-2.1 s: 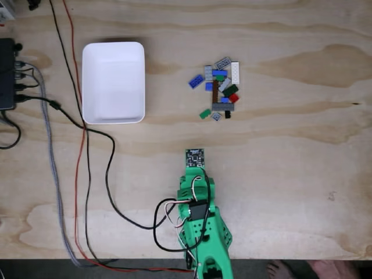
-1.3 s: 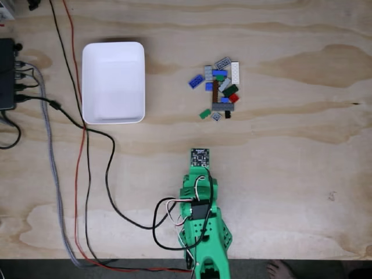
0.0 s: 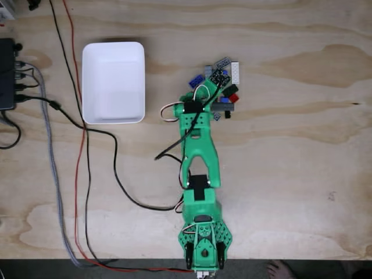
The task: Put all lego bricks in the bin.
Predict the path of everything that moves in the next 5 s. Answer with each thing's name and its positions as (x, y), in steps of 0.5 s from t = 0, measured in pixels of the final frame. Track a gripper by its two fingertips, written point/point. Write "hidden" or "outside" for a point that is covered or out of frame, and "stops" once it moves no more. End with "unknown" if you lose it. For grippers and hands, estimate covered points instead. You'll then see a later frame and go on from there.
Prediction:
gripper: (198, 111)/(189, 102) (207, 120)/(198, 110) (210, 124)/(207, 120) (210, 118)/(202, 110) (211, 110)/(205, 105) (206, 115)/(205, 115) (211, 135)/(197, 132) (215, 128)/(204, 126) (200, 120)/(198, 120) (142, 102)/(140, 102) (148, 85)/(130, 79)

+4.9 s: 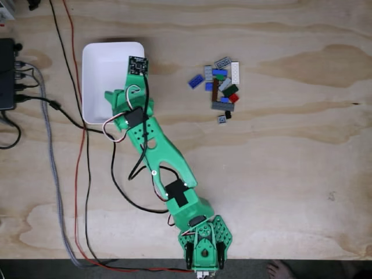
blue rectangular brick: (196, 81) hidden hidden hidden hidden hidden (116, 108) stops
long dark gray brick: (223, 106) (223, 106) (223, 106) (223, 106) (223, 106) (223, 106) (223, 106) (223, 106) hidden (224, 123) (224, 123)
gray square brick: (221, 119) (221, 119) (221, 119) (221, 119) (221, 119) (221, 119) hidden hidden hidden hidden (221, 149)
blue square brick: (224, 101) hidden (224, 101) (224, 101) (224, 101) (224, 101) hidden hidden hidden hidden (220, 116)
small black brick: (228, 115) (228, 115) (228, 115) (228, 115) (228, 115) (228, 115) (228, 115) (228, 115) (228, 118) (230, 134) (230, 134)
narrow light gray brick: (224, 85) hidden (224, 85) (224, 85) (224, 85) (224, 85) hidden hidden hidden (241, 77) (241, 77)
round green brick: (220, 78) hidden (220, 78) (220, 78) (220, 78) (220, 78) hidden hidden hidden (233, 71) (233, 71)
blue rectangular brick: (220, 73) hidden (220, 73) (220, 73) (220, 73) (220, 73) (220, 73) hidden hidden (220, 65) (220, 65)
gray rectangular brick: (223, 63) (223, 63) (223, 63) (223, 63) (223, 63) (223, 63) (223, 63) hidden hidden (222, 55) (222, 55)
long white brick: (235, 73) (235, 73) (235, 73) (235, 73) (235, 73) (235, 73) (235, 73) (235, 73) (238, 72) (250, 67) (250, 67)
long brown brick: (215, 91) hidden (215, 91) (215, 91) (215, 91) (215, 91) hidden hidden hidden hidden (217, 78)
gripper: (135, 95)/(116, 90) (212, 90)/(201, 80) (197, 90)/(186, 80) (199, 83)/(196, 80) (161, 71)/(157, 70) (127, 97)/(111, 92) (218, 92)/(205, 84) (218, 101)/(205, 98) (221, 96)/(211, 93) (214, 105)/(213, 105) (203, 94)/(191, 91)

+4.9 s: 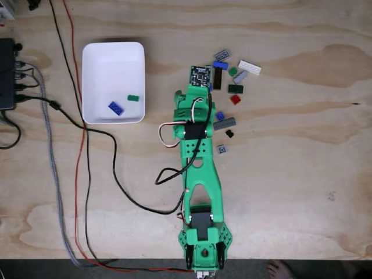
blue square brick: (208, 87) hidden hidden hidden hidden hidden hidden (128, 110) stops
long brown brick: (217, 78) hidden hidden hidden hidden hidden (225, 75) (225, 75) hidden (226, 74) (226, 74)
gripper: (198, 93)/(186, 90) (213, 104)/(201, 99) (214, 94)/(202, 91) (214, 89)/(205, 87) (203, 94)/(199, 94) (145, 90)/(141, 89) (178, 88)/(165, 83) (212, 97)/(199, 94) (221, 83)/(209, 79) (209, 77)/(206, 76) (171, 79)/(167, 79)

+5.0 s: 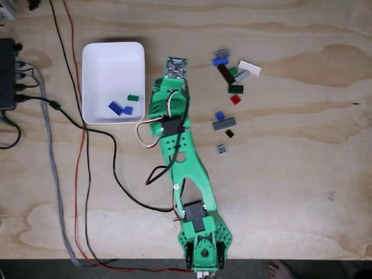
small green brick: (133, 98) hidden hidden (133, 98) (133, 98) (133, 97) (135, 90) (136, 82) (137, 78) stops
long dark gray brick: (224, 123) (224, 123) hidden hidden hidden (177, 99) (158, 99) (138, 98) (127, 98) stops
gripper: (171, 79)/(167, 79) (126, 103)/(115, 101) (206, 100)/(196, 90) (223, 130)/(216, 121) (223, 129)/(221, 127) (165, 97)/(162, 95) (127, 105)/(120, 103) (205, 121)/(198, 114) (227, 147)/(223, 138) (224, 152)/(222, 148) (150, 112)/(146, 110)

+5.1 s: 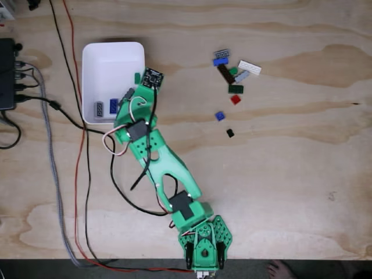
blue square brick: (220, 116) hidden hidden hidden hidden hidden hidden (108, 116) stops
gripper: (135, 108)/(132, 106) (177, 97)/(167, 86) (231, 124)/(225, 113) (227, 121)/(222, 114) (219, 134)/(214, 129) (219, 133)/(217, 130) (129, 89)/(125, 88) (165, 88)/(158, 77) (240, 137)/(243, 127) (226, 142)/(227, 135) (227, 143)/(227, 142)

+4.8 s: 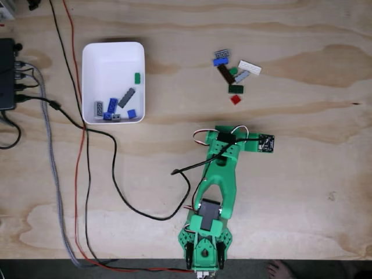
gripper: (226, 142)/(227, 137) (229, 143)/(229, 141) (232, 152)/(231, 147) (237, 152)/(235, 145) (237, 152)/(236, 149) (171, 99)/(168, 96) (131, 99)/(121, 95) (214, 101)/(203, 94) (242, 116)/(232, 109) (240, 104)/(232, 99) (238, 104)/(234, 101)

